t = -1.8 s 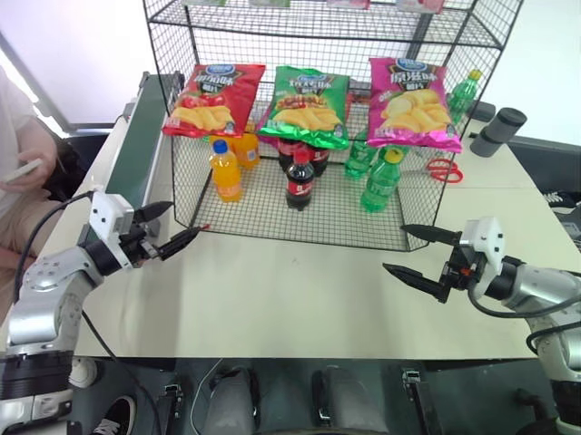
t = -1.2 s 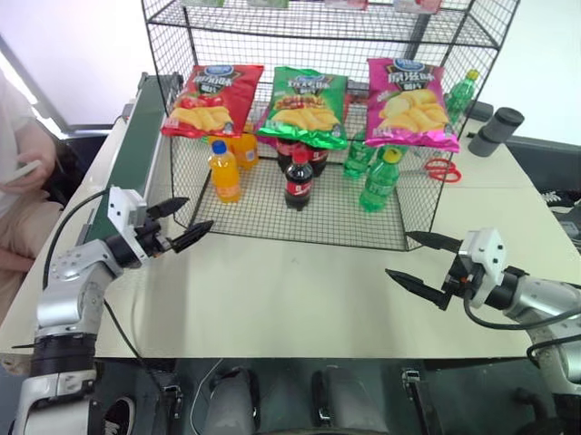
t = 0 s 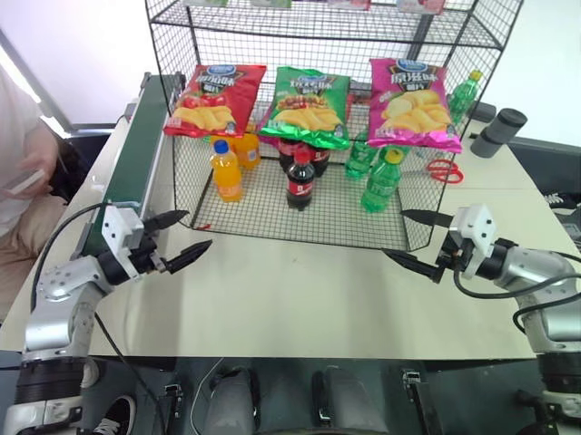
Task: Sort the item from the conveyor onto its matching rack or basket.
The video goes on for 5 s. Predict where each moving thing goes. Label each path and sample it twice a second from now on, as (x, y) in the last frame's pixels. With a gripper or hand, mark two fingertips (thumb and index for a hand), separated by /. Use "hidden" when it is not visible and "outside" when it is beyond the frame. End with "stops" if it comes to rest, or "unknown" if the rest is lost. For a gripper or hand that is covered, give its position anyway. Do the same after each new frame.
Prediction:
green chip bag: (309, 107) (281, 108) (254, 110) (147, 128) (85, 87) (145, 67) (157, 94) (149, 98) (147, 105) (143, 120) (136, 133)
left gripper: (190, 211)/(213, 240) (189, 210)/(213, 238) (187, 208)/(212, 235) (187, 209)/(212, 236) (187, 213)/(212, 240) (190, 220)/(215, 248) (190, 223)/(216, 251) (188, 224)/(213, 253) (181, 221)/(208, 251) (181, 220)/(208, 251) (140, 232)/(167, 265)
right gripper: (400, 212)/(381, 249) (397, 211)/(378, 247) (394, 209)/(374, 245) (389, 207)/(370, 244) (380, 207)/(362, 245) (373, 207)/(355, 245) (369, 205)/(351, 244) (365, 203)/(348, 242) (358, 202)/(342, 241) (358, 205)/(342, 243) (319, 219)/(310, 260)
hand on the left: outside outside (221, 85)/(234, 73) (120, 87)/(137, 80) (20, 90)/(40, 88) (168, 98)/(180, 106) (166, 96)/(179, 104) (151, 93)/(165, 109) (151, 105)/(166, 107) (62, 140)/(74, 130) (48, 196)/(53, 196)
hand on the right: (20, 166)/(7, 194) outside outside outside outside (20, 179)/(24, 210) (21, 177)/(24, 210) (22, 178)/(20, 210) (20, 177)/(13, 209) (22, 176)/(11, 207) (19, 168)/(7, 198)

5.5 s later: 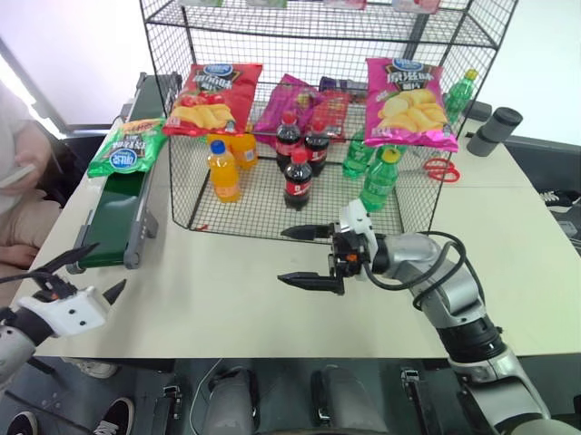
green chip bag: (130, 147) (126, 163) (121, 180) (117, 198) (111, 219) (105, 239) (108, 230) (150, 238) (211, 246) (250, 242) (256, 250)
left gripper: (100, 243)/(126, 279) (81, 245)/(107, 280) (80, 248)/(106, 282) (85, 246)/(110, 278) (89, 242)/(109, 274) (93, 237)/(109, 270) (100, 237)/(109, 251) (146, 245)/(145, 246) (202, 248)/(192, 242) (228, 242)/(219, 237) (235, 248)/(226, 242)
right gripper: (281, 233)/(277, 277) (275, 220)/(268, 260) (280, 213)/(269, 253) (280, 215)/(269, 255) (281, 220)/(270, 260) (281, 225)/(271, 265) (281, 224)/(271, 265) (299, 230)/(295, 269) (320, 231)/(325, 263) (326, 231)/(342, 258) (321, 252)/(326, 277)
hand on the right: (16, 160)/(3, 190) (17, 159)/(3, 190) (15, 159)/(3, 190) (17, 158)/(3, 189) (19, 156)/(3, 186) stops

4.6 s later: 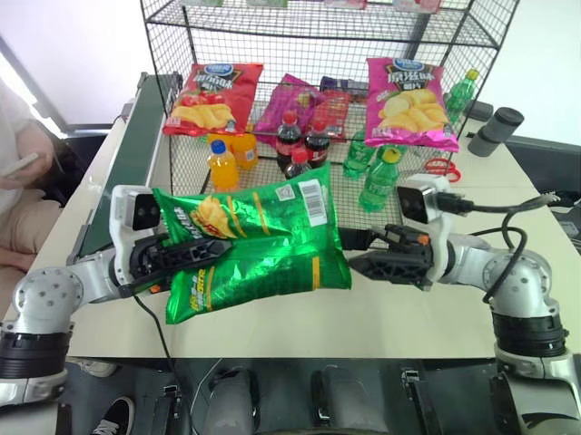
green chip bag: (254, 245) (257, 252) (265, 250) (270, 238) (296, 176) (323, 123) (327, 102) (320, 102) (312, 101) stops
left gripper: (232, 245)/(223, 238) (236, 248)/(227, 243) (241, 248)/(232, 243) (223, 247)/(211, 235) (204, 217)/(214, 212) (191, 185)/(218, 200) (190, 175)/(224, 198) (193, 175)/(229, 198) (196, 175)/(234, 199) (201, 183)/(237, 208) (176, 201)/(208, 224)
right gripper: (327, 236)/(346, 263) (320, 256)/(320, 281) (316, 259)/(313, 267) (319, 255)/(318, 261) (341, 193)/(342, 201) (362, 135)/(365, 145) (358, 112)/(361, 125) (341, 111)/(343, 130) (325, 110)/(325, 134) (336, 118)/(322, 154) (369, 165)/(347, 204)

